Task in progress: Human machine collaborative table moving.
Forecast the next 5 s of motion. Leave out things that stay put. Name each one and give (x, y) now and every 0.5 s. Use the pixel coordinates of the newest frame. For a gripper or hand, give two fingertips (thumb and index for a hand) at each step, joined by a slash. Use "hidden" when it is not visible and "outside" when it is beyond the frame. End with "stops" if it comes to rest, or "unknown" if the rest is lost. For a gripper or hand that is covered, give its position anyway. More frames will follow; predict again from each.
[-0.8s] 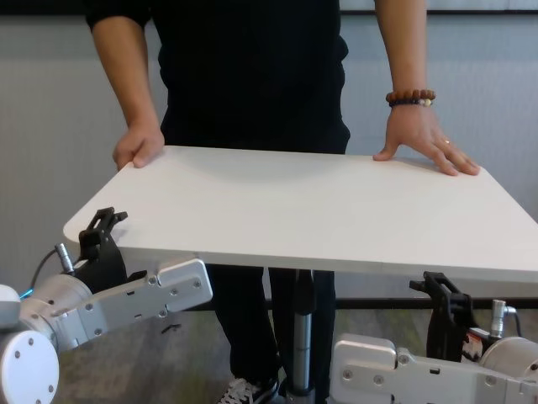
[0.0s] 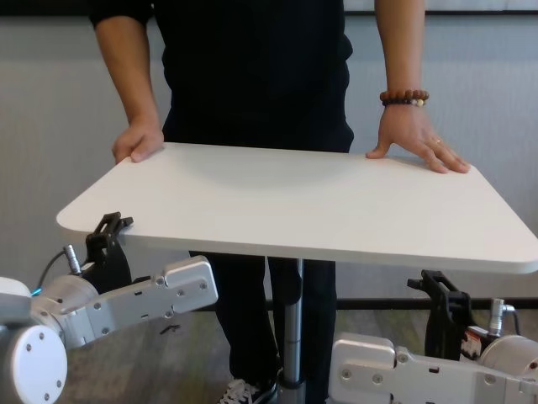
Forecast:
white pedestal table: (298, 210) (300, 203) (294, 190) (294, 187) (294, 185) (294, 184) (295, 183) (294, 184) (293, 185) (293, 186) (293, 190)
left gripper: (130, 221)/(157, 283) (131, 216)/(158, 279) (131, 220)/(157, 283) (136, 229)/(163, 295) (141, 240)/(170, 310) (145, 247)/(174, 319) (144, 246)/(174, 320) (132, 243)/(165, 319) (88, 233)/(116, 303) (41, 222)/(90, 274) (17, 212)/(78, 256)
right gripper: (409, 283)/(407, 366) (409, 283)/(407, 366) (409, 283)/(407, 366) (409, 283)/(407, 366) (409, 283)/(407, 366) (409, 283)/(407, 366) (409, 283)/(407, 366) (415, 281)/(409, 364) (441, 272)/(418, 352) (479, 252)/(435, 320) (519, 226)/(464, 280)
hand on the left: (135, 160)/(119, 167) (141, 154)/(125, 161) (146, 146)/(133, 152) (148, 143)/(135, 149) (149, 143)/(136, 149) (151, 142)/(137, 148) (151, 142)/(138, 148) (149, 143)/(137, 149) (149, 145)/(136, 151) (148, 146)/(135, 151) (146, 148)/(133, 154)
hand on the right: (368, 156)/(445, 171) (369, 154)/(444, 168) (366, 150)/(436, 163) stops

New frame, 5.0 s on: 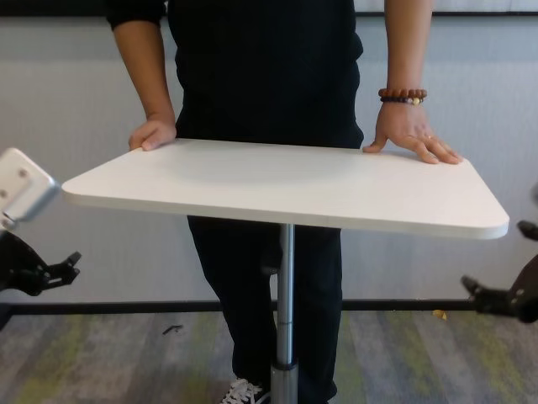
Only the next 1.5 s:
white pedestal table: (293, 190) (292, 203) (289, 209) (288, 214)
left gripper: (17, 212)/(78, 256) (19, 199)/(83, 237) (21, 196)/(87, 231) (24, 194)/(91, 227)
right gripper: (519, 226)/(464, 280) (536, 190)/(499, 235) (536, 185)/(506, 226) (536, 180)/(511, 220)
hand on the left: (146, 148)/(133, 154) (139, 156)/(125, 162) (128, 163)/(112, 170) (119, 169)/(102, 176)
hand on the right: (365, 151)/(435, 162) (365, 155)/(438, 169) (355, 154)/(432, 170) (346, 154)/(427, 170)

